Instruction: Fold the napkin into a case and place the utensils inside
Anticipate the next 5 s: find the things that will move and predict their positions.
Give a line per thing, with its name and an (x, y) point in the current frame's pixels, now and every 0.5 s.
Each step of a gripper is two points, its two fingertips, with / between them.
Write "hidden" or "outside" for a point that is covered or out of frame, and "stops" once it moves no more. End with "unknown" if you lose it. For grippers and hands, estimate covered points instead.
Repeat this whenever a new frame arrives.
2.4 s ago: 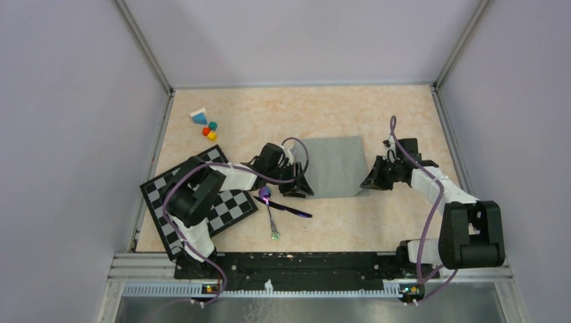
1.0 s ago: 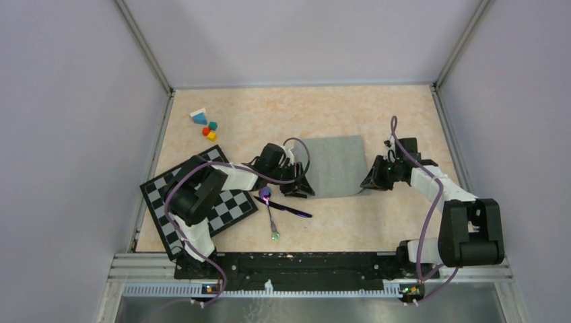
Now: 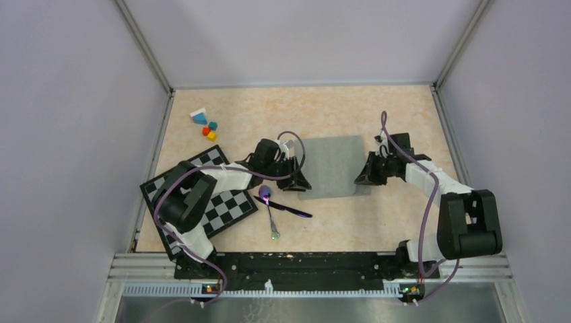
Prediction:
robot's left gripper: (307, 190)/(311, 188) (305, 197)/(305, 197) (304, 197)/(304, 197) (301, 194)/(303, 193) (298, 194)/(298, 194) (298, 195)/(298, 195) (298, 195)/(298, 195) (295, 195)/(296, 194) (300, 182)/(300, 182) (304, 187)/(304, 187) (304, 187)/(304, 187)
robot's right gripper: (356, 182)/(356, 182) (318, 156)/(318, 156) (303, 145)/(304, 145) (302, 145)/(302, 145) (302, 144)/(302, 144) (299, 141)/(299, 141) (297, 141)/(297, 141) (295, 140)/(299, 142) (310, 141)/(316, 144) (330, 143)/(334, 147) (335, 134)/(340, 138)

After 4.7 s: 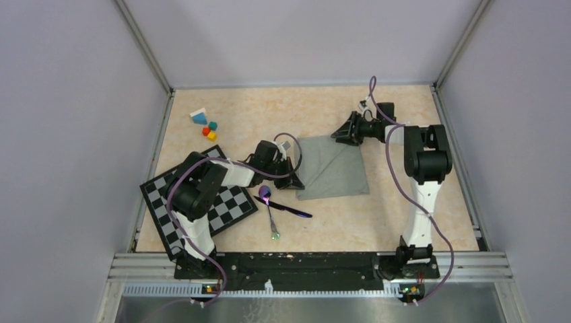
robot's left gripper: (304, 188)/(304, 188) (303, 187)/(304, 187) (309, 137)/(309, 137) (304, 149)/(304, 149) (303, 149)/(303, 149) (277, 129)/(281, 127) (257, 145)/(262, 142) (253, 150)/(257, 147) (254, 158)/(259, 155) (276, 168)/(285, 158) (290, 167)/(298, 153)
robot's right gripper: (332, 136)/(336, 140) (338, 133)/(342, 138) (328, 131)/(334, 134) (308, 170)/(310, 171) (306, 175)/(314, 175) (293, 188)/(301, 184) (295, 189)/(301, 186) (298, 193)/(304, 190) (303, 191)/(304, 191) (308, 187)/(308, 187) (309, 181)/(309, 181)

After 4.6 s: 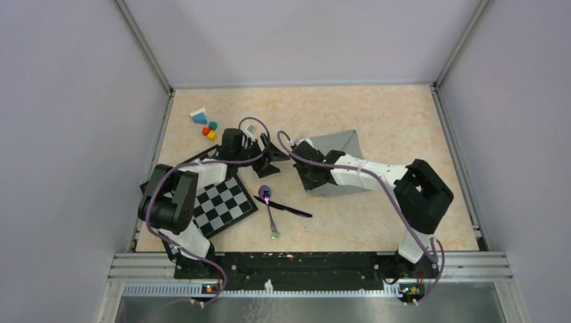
grey cloth napkin: (332, 164) (332, 164) (332, 163) (311, 156) (256, 137) (290, 153) (313, 156) (318, 154) stops
robot's left gripper: (280, 169)/(289, 157) (292, 163)/(300, 150) (297, 155)/(303, 146) (294, 148)/(294, 148) (266, 99)/(266, 99) (321, 135)/(321, 135) (337, 114)/(356, 117) (327, 165)/(340, 169) (329, 183)/(337, 187) (336, 184)/(336, 184) (338, 187)/(338, 187)
robot's right gripper: (309, 184)/(309, 184) (309, 181)/(309, 181) (310, 176)/(310, 176) (304, 178)/(304, 178) (261, 155)/(261, 155) (317, 170)/(317, 170) (347, 179)/(355, 184) (354, 172)/(359, 177) (342, 181)/(344, 184) stops

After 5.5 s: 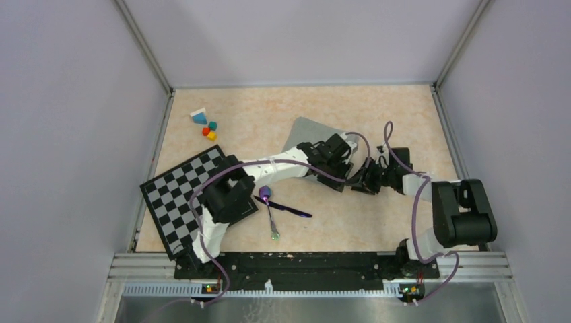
grey cloth napkin: (319, 153) (319, 155) (333, 164) (335, 165) (335, 165) (336, 165) (336, 165) (337, 165) (340, 167) stops
robot's left gripper: (334, 187)/(342, 191) (300, 169)/(312, 172) (294, 148)/(304, 143) (319, 130)/(323, 128) (313, 134)/(318, 132) (311, 134)/(320, 131) (316, 153)/(327, 150) (311, 180)/(320, 179) (316, 184)/(327, 184) (316, 192)/(327, 191) (323, 199)/(334, 199)
robot's right gripper: (346, 183)/(351, 188) (339, 182)/(343, 184) (367, 186)/(373, 189) (353, 137)/(357, 140) (359, 140)/(362, 143) (353, 146)/(358, 149) (354, 161)/(359, 164) (358, 178)/(362, 180) (364, 182)/(369, 184) (366, 180)/(371, 181) (374, 178)/(379, 180)

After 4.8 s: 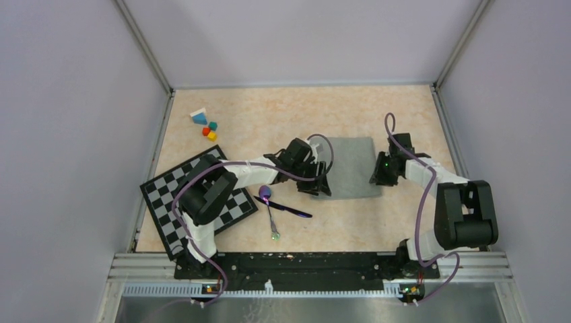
robot's left gripper: (320, 194)/(331, 194) (313, 180)/(327, 180) (257, 153)/(273, 148) (258, 161)/(274, 157) (258, 163)/(274, 158) (259, 163)/(274, 158) (274, 172)/(287, 163) (302, 172)/(314, 159) (309, 156)/(316, 147) (308, 148)/(309, 147) (289, 153)/(289, 153)
robot's right gripper: (372, 181)/(377, 183) (359, 166)/(376, 167) (307, 189)/(323, 184) (309, 198)/(320, 195) (311, 197)/(322, 194) (318, 195)/(319, 195) (319, 192)/(319, 192) (321, 188)/(322, 188) (323, 187)/(324, 187) (322, 186)/(322, 186) (316, 195)/(317, 195)

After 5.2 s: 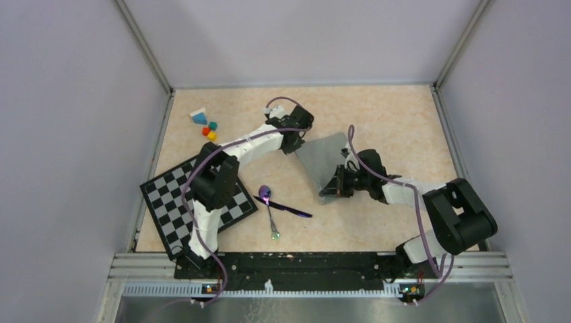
grey cloth napkin: (331, 165) (336, 165) (340, 164) (343, 164) (346, 163) (348, 161) (349, 161) (349, 161) (350, 161) (352, 160) (354, 159)
robot's left gripper: (291, 148)/(291, 148) (300, 150)/(300, 150) (314, 143)/(314, 143) (321, 140)/(321, 140) (326, 139)/(326, 139) (328, 138)/(328, 138) (329, 137)/(329, 137) (330, 137)/(330, 137) (327, 138)/(340, 134) (321, 127)/(332, 123) (326, 133)/(329, 132)
robot's right gripper: (321, 193)/(321, 193) (335, 194)/(335, 194) (341, 192)/(341, 192) (345, 189)/(346, 189) (348, 188)/(348, 188) (344, 184)/(353, 186) (336, 154)/(347, 156) (332, 152)/(339, 154) (337, 149)/(337, 149) (342, 148)/(342, 148) (345, 147)/(345, 147)

